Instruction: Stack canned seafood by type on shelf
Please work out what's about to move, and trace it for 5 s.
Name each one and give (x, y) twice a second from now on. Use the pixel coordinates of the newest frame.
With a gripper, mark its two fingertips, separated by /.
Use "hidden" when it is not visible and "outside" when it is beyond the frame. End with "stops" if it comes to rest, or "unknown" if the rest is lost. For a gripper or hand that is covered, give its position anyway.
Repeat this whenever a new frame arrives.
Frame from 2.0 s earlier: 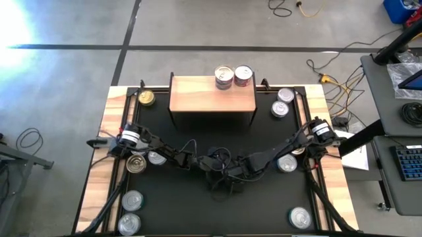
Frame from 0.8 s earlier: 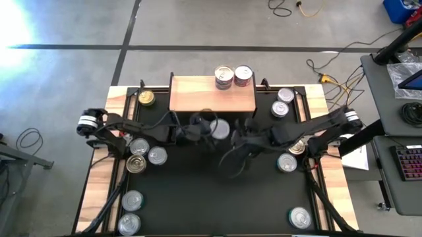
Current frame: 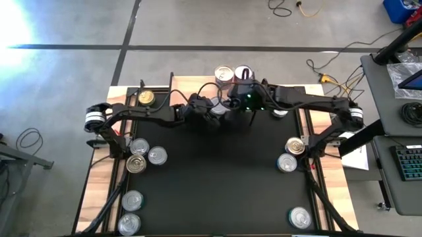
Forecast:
flat silver can: (220, 107) (220, 104) (221, 103) (235, 103) (242, 99) stops
left gripper: (220, 97)/(217, 117) (220, 95)/(217, 115) (220, 94)/(217, 118) (216, 99)/(215, 119) (206, 105)/(213, 124) (188, 102)/(192, 121) (172, 99)/(175, 119) (180, 99)/(184, 120) (192, 106)/(193, 128) (198, 109)/(196, 133) (200, 138)/(198, 159)
right gripper: (224, 117)/(226, 96) (216, 114)/(220, 94) (218, 113)/(221, 93) (231, 113)/(235, 93) (239, 109)/(243, 89) (241, 108)/(246, 87) (244, 109)/(249, 86) (253, 116)/(258, 94) (264, 155)/(267, 134) (269, 175)/(270, 158) (261, 179)/(266, 165)

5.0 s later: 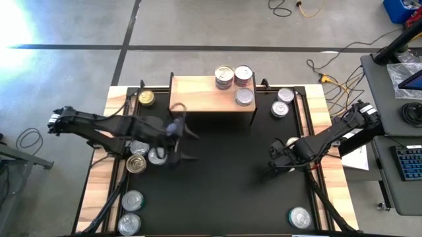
left gripper: (200, 138)/(198, 159) (195, 155)/(186, 173) (185, 175)/(172, 189) (173, 195)/(157, 205) (154, 211)/(137, 220) (152, 202)/(135, 211) (161, 176)/(147, 187) (166, 155)/(153, 169) (160, 134)/(148, 148) (156, 123)/(145, 138) (157, 123)/(146, 139)
right gripper: (261, 179)/(266, 165) (258, 183)/(263, 168) (257, 186)/(260, 171) (256, 188)/(258, 173) (256, 189)/(258, 173) (256, 189)/(258, 174) (254, 189)/(257, 174) (252, 189)/(255, 173) (251, 181)/(254, 164) (253, 157)/(256, 138) (260, 129)/(264, 109)

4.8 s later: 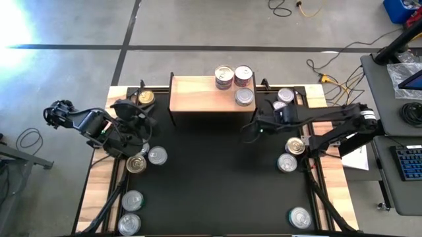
silver can with plain lid: (286, 95) (286, 95) (286, 95) (286, 95) (286, 95) (286, 95) (286, 95) hidden (269, 134) (236, 153) hidden
silver pull-tab can: (280, 109) hidden hidden hidden (280, 109) (280, 109) (277, 114) (268, 128) (254, 140) (222, 153) (201, 151)
left gripper: (157, 122)/(146, 138) (158, 123)/(146, 139) (158, 122)/(147, 138) (158, 121)/(147, 138) (158, 120)/(148, 137) (159, 120)/(149, 136) (159, 116)/(150, 134) (166, 112)/(154, 136) (174, 126)/(156, 147) (173, 138)/(153, 158) (163, 149)/(144, 165)
right gripper: (256, 134)/(260, 115) (267, 121)/(270, 101) (274, 117)/(274, 97) (281, 113)/(277, 94) (286, 109)/(280, 91) (286, 109)/(278, 92) (286, 114)/(274, 97) (280, 130)/(266, 114) (264, 147)/(256, 130) (230, 162)/(228, 144) (205, 171)/(206, 145)

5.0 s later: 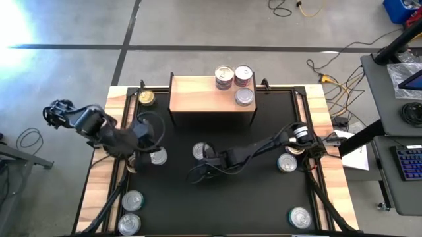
silver can with plain lid: hidden (207, 169) (207, 169) (207, 169) (207, 169) (208, 167) (209, 165) (210, 165) (212, 163) (219, 148) (228, 129)
left gripper: (163, 149)/(144, 165) (171, 170)/(154, 185) (186, 182)/(170, 197) (202, 189)/(185, 203) (203, 185)/(187, 197) (199, 175)/(186, 187) (199, 164)/(191, 179) (201, 162)/(197, 177) (204, 158)/(202, 175) (213, 141)/(210, 158) (223, 121)/(220, 139)
right gripper: (205, 171)/(206, 145) (217, 167)/(218, 142) (233, 171)/(233, 148) (243, 177)/(243, 156) (227, 179)/(227, 158) (212, 179)/(213, 158) (208, 176)/(209, 155) (208, 175)/(209, 155) (210, 173)/(211, 154) (221, 157)/(223, 137) (234, 138)/(237, 118)

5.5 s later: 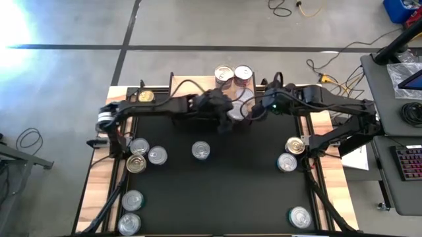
silver can with plain lid: (237, 111) (244, 105) (247, 98) (246, 91) (246, 89) (247, 91) (248, 91) (247, 92) (246, 95) (246, 98) (246, 100)
left gripper: (234, 101)/(230, 119) (240, 96)/(236, 114) (242, 89)/(238, 106) (240, 83)/(235, 99) (240, 82)/(236, 98) (244, 85)/(240, 101) (248, 86)/(244, 104) (246, 87)/(242, 104) (244, 89)/(240, 106) stops
right gripper: (247, 118)/(251, 99) (250, 115)/(253, 95) (252, 110)/(254, 90) (248, 105)/(252, 85) (244, 102)/(250, 83) (244, 102)/(250, 83) (244, 102)/(250, 83) (243, 103)/(249, 83) (243, 104)/(250, 85) (245, 106)/(251, 87) (247, 108)/(252, 89)

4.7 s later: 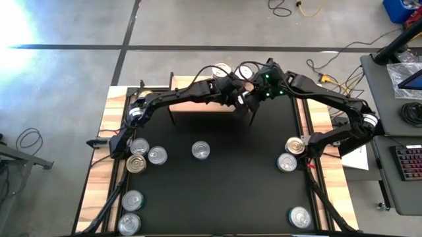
right gripper: (246, 107)/(251, 88) (248, 109)/(253, 90) (249, 109)/(254, 91) (253, 108)/(258, 90) (258, 108)/(262, 90) (256, 109)/(260, 91) (254, 108)/(258, 90) (253, 106)/(257, 88) stops

